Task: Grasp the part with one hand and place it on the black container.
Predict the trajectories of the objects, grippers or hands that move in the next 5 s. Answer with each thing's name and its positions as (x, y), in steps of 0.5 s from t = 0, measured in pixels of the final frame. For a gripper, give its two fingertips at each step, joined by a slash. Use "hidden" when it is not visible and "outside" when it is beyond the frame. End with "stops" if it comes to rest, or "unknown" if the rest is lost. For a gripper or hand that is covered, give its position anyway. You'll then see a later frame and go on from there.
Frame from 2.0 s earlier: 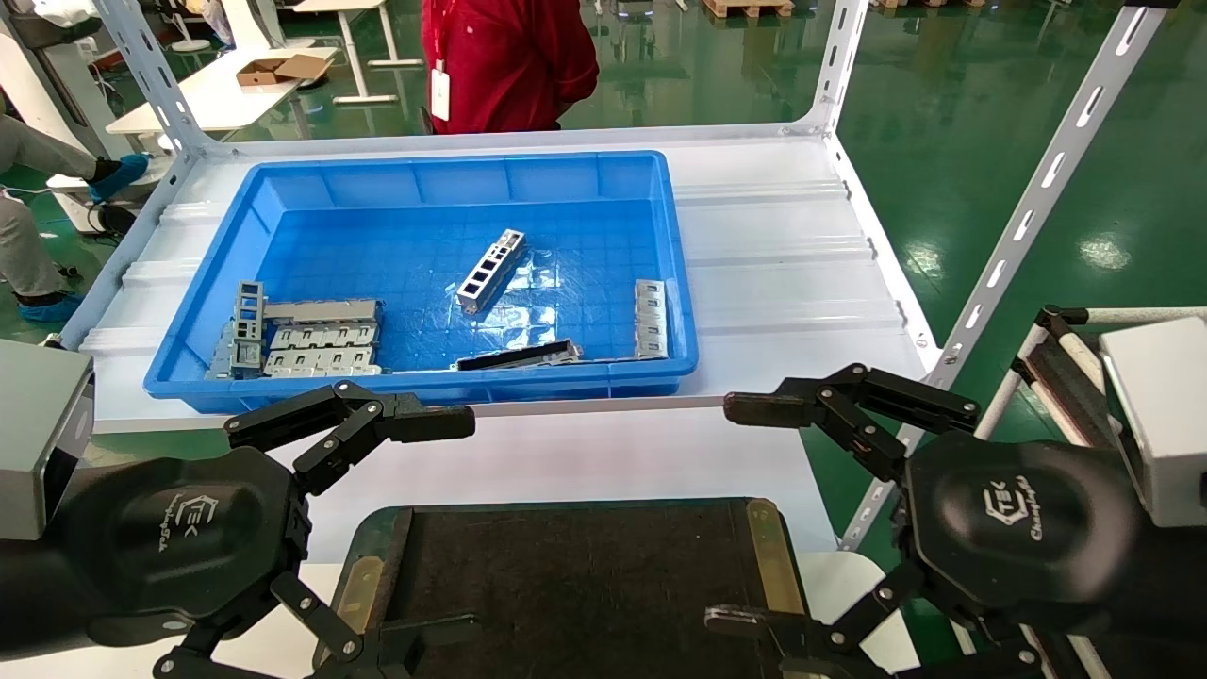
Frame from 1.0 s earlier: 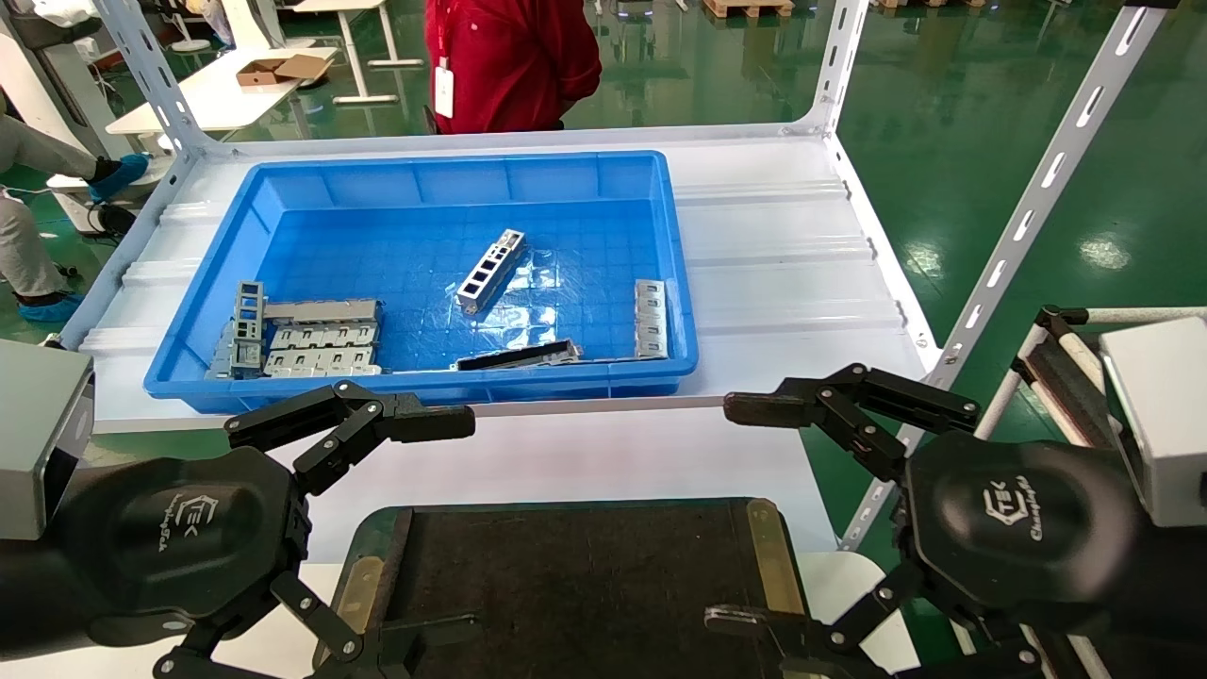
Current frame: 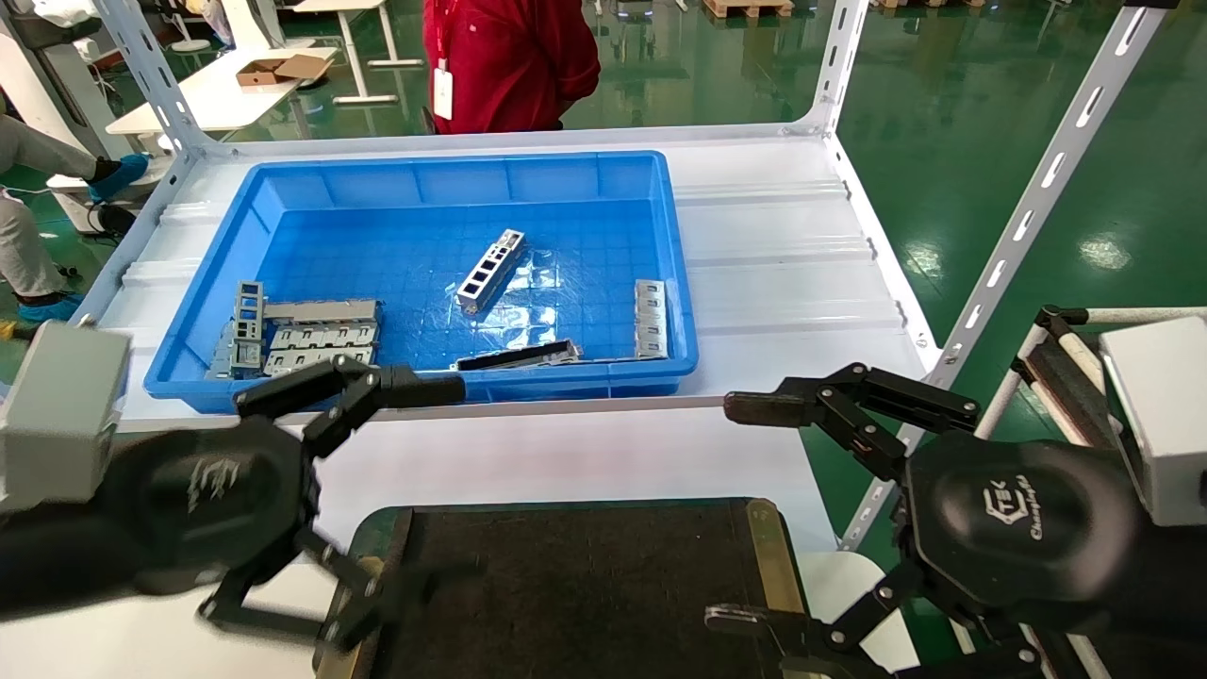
perforated metal bracket: (492, 270) (492, 270) (492, 270) (492, 270) (492, 270) (492, 270) (496, 260) (501, 245) (507, 229) (526, 203) (578, 277)
robot's left gripper: (471, 530)/(454, 395) (502, 407)/(465, 312) (520, 301)/(471, 235) (522, 272)/(471, 225) (514, 274)/(460, 236) (510, 279)/(457, 246) (500, 282)/(458, 258) (482, 281)/(463, 270) (486, 256)/(475, 249) (501, 204)/(490, 195) (543, 279)/(535, 265)
robot's right gripper: (786, 600)/(788, 435) (786, 600)/(788, 435) (786, 600)/(788, 435) (786, 600)/(788, 435) (786, 600)/(788, 435) (784, 597)/(786, 437) (770, 575)/(773, 451) (756, 535)/(758, 480) (753, 513)/(754, 499) stops

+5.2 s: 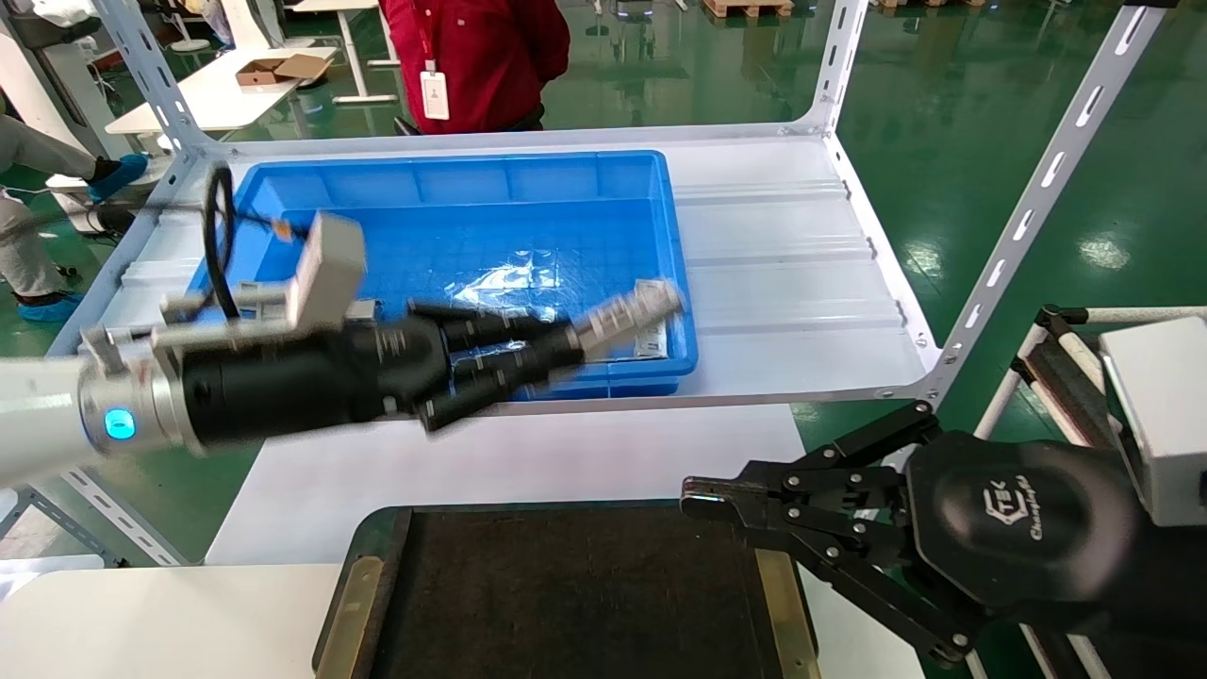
perforated metal bracket: (605, 334) (619, 541) (595, 543) (571, 545) (572, 533) (571, 533) (564, 543) stops
robot's left gripper: (561, 355)/(555, 340) (575, 535)/(569, 519) (558, 583)/(548, 575) (555, 563)/(544, 561) (568, 543)/(556, 544) (567, 544)/(556, 546) (558, 554)/(546, 556) (553, 559)/(541, 561) (552, 560)/(534, 563) (561, 555)/(523, 562) (567, 542)/(512, 548)
robot's right gripper: (753, 510)/(753, 502) (753, 510)/(753, 502) (753, 510)/(753, 502) (753, 510)/(753, 502) (753, 510)/(753, 502) (753, 510)/(753, 502) (753, 510)/(753, 502) (753, 510)/(753, 502) (754, 522)/(755, 491) (762, 557)/(766, 462) (779, 589)/(781, 442)

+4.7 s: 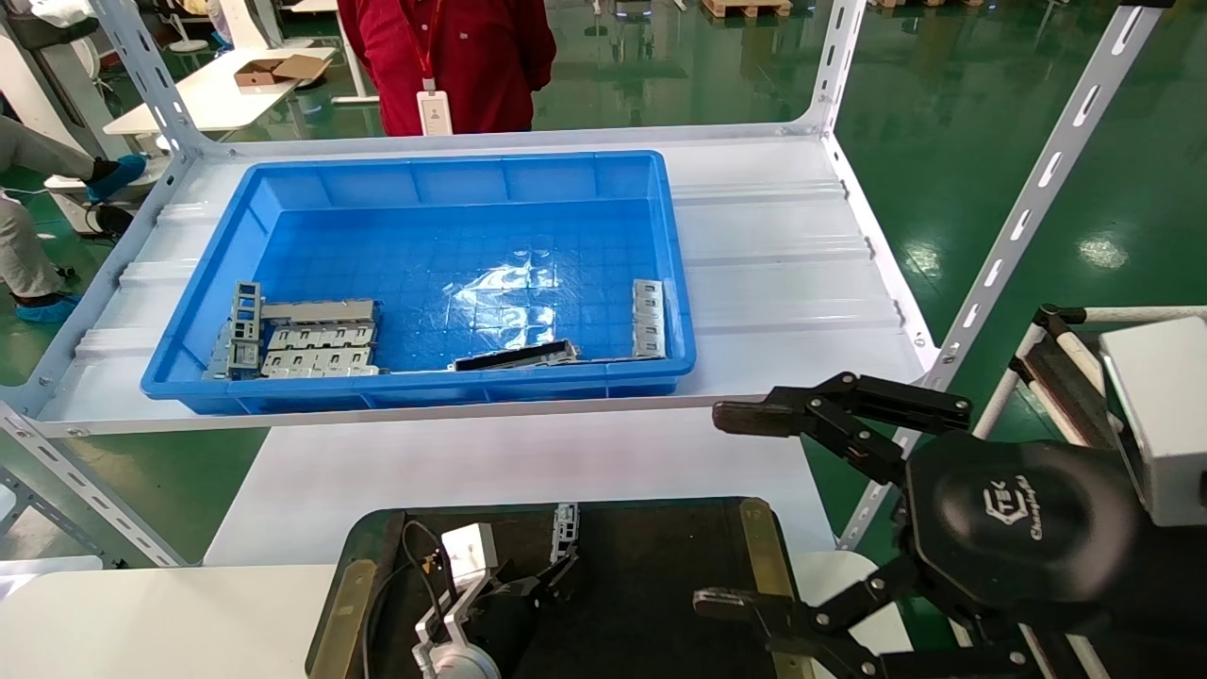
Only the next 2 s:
robot's left gripper: (565, 549)/(519, 557) (560, 544)/(502, 547) (522, 558)/(461, 550) (473, 573)/(413, 555) (452, 568)/(392, 545)
robot's right gripper: (769, 573)/(773, 452) (783, 596)/(785, 438) stops

